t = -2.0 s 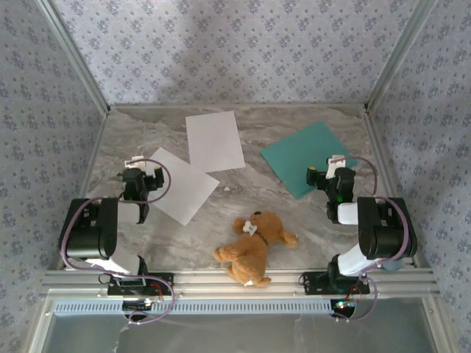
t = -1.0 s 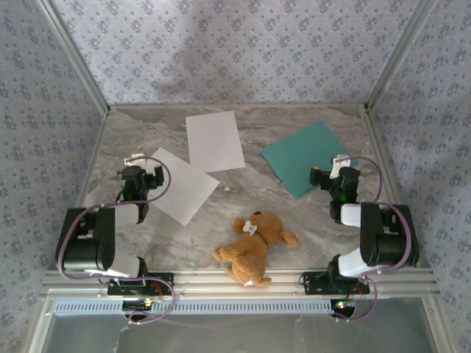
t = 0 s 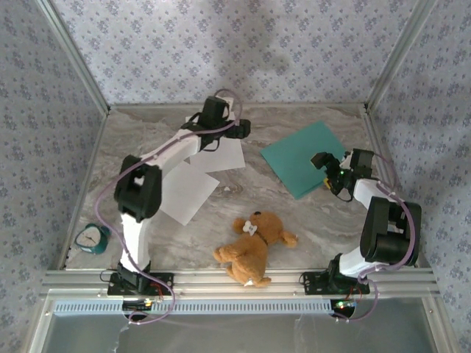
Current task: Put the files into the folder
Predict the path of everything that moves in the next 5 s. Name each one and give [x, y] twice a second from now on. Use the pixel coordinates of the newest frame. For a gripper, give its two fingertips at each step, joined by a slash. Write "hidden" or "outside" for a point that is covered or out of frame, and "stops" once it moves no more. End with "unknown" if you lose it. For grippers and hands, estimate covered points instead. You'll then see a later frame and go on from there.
robot's left gripper: [224, 124]/[246, 126] [255, 135]/[272, 137] [259, 145]/[276, 145] [265, 147]/[280, 147] [268, 150]/[282, 150] stops

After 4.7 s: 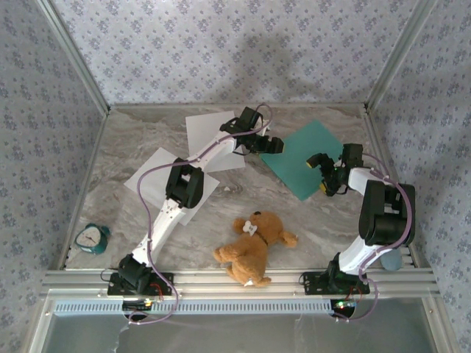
teal folder: [308, 159] [309, 160] [310, 161] [309, 159] [309, 157] [307, 160] [306, 160] [303, 161] [297, 159] [290, 159] [284, 160]
robot's left gripper: [268, 151]/[282, 151] [270, 153]/[283, 152] [271, 153]/[282, 152] [270, 154]/[280, 153] [269, 159]/[280, 158] [274, 184]/[285, 183] [265, 174]/[280, 173] [251, 150]/[265, 147] [251, 149]/[262, 146] [244, 149]/[249, 147] [232, 157]/[236, 155]
robot's right gripper: [309, 165]/[320, 185] [311, 168]/[323, 188] [310, 167]/[321, 185] [308, 164]/[318, 181] [311, 156]/[316, 164] [315, 148]/[317, 150] [298, 136]/[306, 146] [268, 124]/[275, 135] [258, 127]/[264, 140] [254, 129]/[260, 143] [260, 130]/[267, 144]

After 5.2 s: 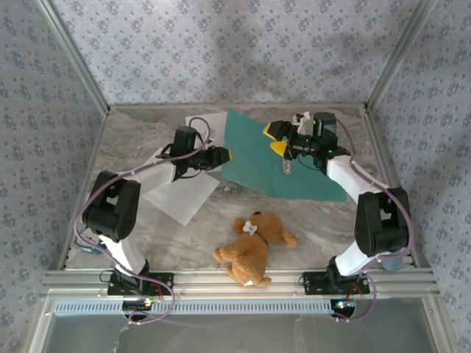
white paper sheet: [172, 185] [172, 185] [172, 185] [172, 185] [171, 186] [165, 189] [159, 193] stops
robot's left gripper: [228, 160]/[232, 157] [219, 169]/[227, 165] [211, 180]/[220, 176] [189, 172]/[202, 167] [186, 200]/[199, 192] [185, 214]/[198, 206] [166, 224]/[183, 217] [142, 215]/[158, 202] [137, 219]/[149, 204] stops
robot's right gripper: [264, 131]/[271, 144] [265, 136]/[273, 149] [265, 144]/[274, 157] [239, 140]/[252, 148] [216, 144]/[228, 151] [209, 147]/[222, 153] [200, 156]/[213, 161] [188, 168]/[201, 171] [181, 177]/[195, 178] [179, 181]/[193, 181] [179, 184]/[193, 184]

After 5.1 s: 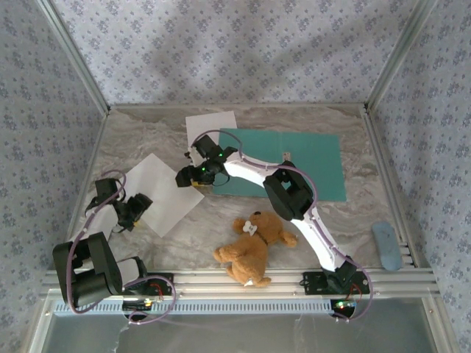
white paper sheet: [157, 194] [157, 194] [157, 193] [157, 192] [162, 191] [164, 189] [163, 185] [153, 175] [175, 166] [198, 157] [215, 151]
robot's left gripper: [139, 219]/[149, 205] [139, 218]/[150, 204] [140, 214]/[151, 200] [141, 210]/[151, 198] [143, 209]/[149, 200] [146, 205]/[149, 202] [147, 201]/[147, 201] [142, 172]/[142, 172] [167, 136]/[167, 136] [193, 127]/[193, 127] [198, 145]/[198, 145]
robot's right gripper: [179, 186]/[193, 185] [178, 196]/[192, 193] [178, 197]/[192, 195] [177, 202]/[191, 199] [180, 203]/[193, 201] [182, 203]/[195, 201] [184, 201]/[197, 202] [197, 171]/[207, 180] [214, 157]/[214, 174] [229, 146]/[223, 165] [245, 133]/[235, 151]

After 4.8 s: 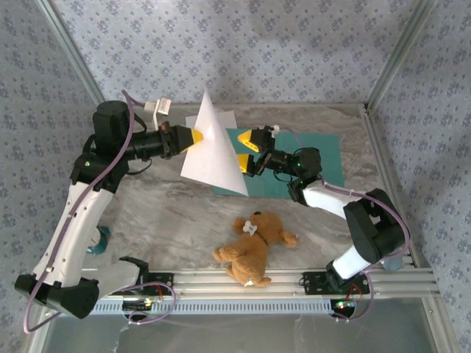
teal folder: [280, 164] [280, 164] [280, 164] [280, 164] [280, 164] [280, 164] [280, 164] [280, 164] [276, 167] [268, 171] [261, 173]
white paper sheet: [213, 152] [220, 150] [221, 149] [222, 148] [232, 152] [264, 152] [288, 148] [298, 149] [297, 149] [281, 144] [259, 133]
white paper sheet: [215, 142] [215, 142] [215, 142] [215, 142] [215, 142] [215, 142] [215, 142] [215, 142] [213, 144] [210, 148] [208, 149]
robot's left gripper: [202, 137]/[202, 137] [192, 150]/[192, 150] [191, 151]/[191, 151] [191, 151]/[191, 151] [188, 156]/[192, 151] [176, 161]/[187, 154] [202, 165]/[216, 160] [228, 176]/[241, 171] [232, 184]/[245, 179] [221, 192]/[232, 187] [213, 193]/[225, 187]
robot's right gripper: [239, 138]/[230, 156] [250, 133]/[241, 147] [246, 141]/[242, 149] [245, 146]/[243, 150] [245, 154]/[245, 155] [272, 156]/[272, 156] [295, 150]/[296, 150] [304, 154]/[305, 154] [305, 151]/[305, 151] [283, 144]/[283, 144] [266, 132]/[266, 132]

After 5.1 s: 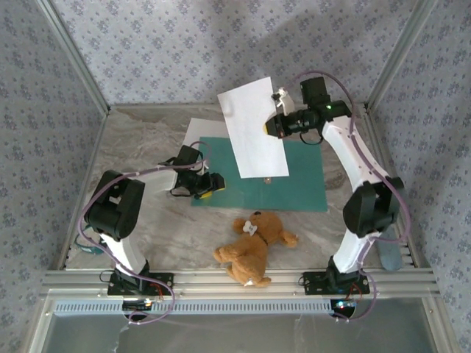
white paper sheet: [255, 130] [258, 138] [253, 143] [248, 148] [243, 150] [240, 148] [241, 150] [243, 154] [241, 160] [237, 164] [235, 164]
robot's left gripper: [212, 193]/[224, 188] [207, 195]/[220, 189] [205, 197]/[217, 191] [204, 196]/[216, 190] [202, 197]/[214, 191] stops
robot's right gripper: [265, 130]/[265, 129] [262, 137]/[262, 137] [258, 143]/[258, 143] [256, 144]/[256, 144] [253, 148]/[253, 148] [251, 145]/[251, 145] [250, 148]/[250, 148] [254, 150]/[254, 150] [253, 160]/[253, 160] [249, 160]/[249, 160] [245, 162]/[246, 162]

